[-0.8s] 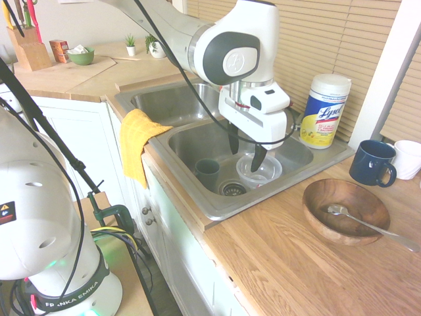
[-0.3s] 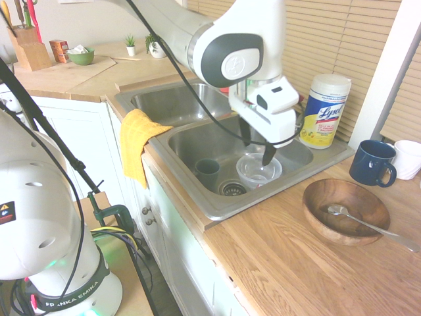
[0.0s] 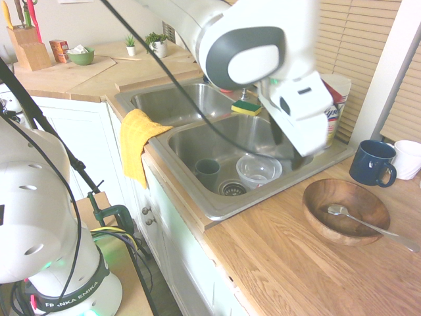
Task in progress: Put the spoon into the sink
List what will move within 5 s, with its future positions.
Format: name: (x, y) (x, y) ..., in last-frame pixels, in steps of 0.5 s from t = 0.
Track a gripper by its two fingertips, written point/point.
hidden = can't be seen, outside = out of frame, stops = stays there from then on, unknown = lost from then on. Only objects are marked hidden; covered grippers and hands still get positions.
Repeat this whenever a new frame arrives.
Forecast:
metal spoon: (372, 227) (372, 227) (372, 227) (372, 227) (370, 224) (370, 203) (371, 180) (372, 158) (300, 145) (228, 136) (232, 154)
gripper: (294, 163)/(277, 139) (323, 201)/(309, 173) (346, 213)/(332, 183) (353, 222)/(342, 193) (351, 215)/(346, 200) (349, 216)/(348, 212) (355, 213)/(355, 213) (366, 152)/(366, 152) (285, 105)/(285, 105) (232, 138)/(232, 138) (238, 155)/(238, 155)

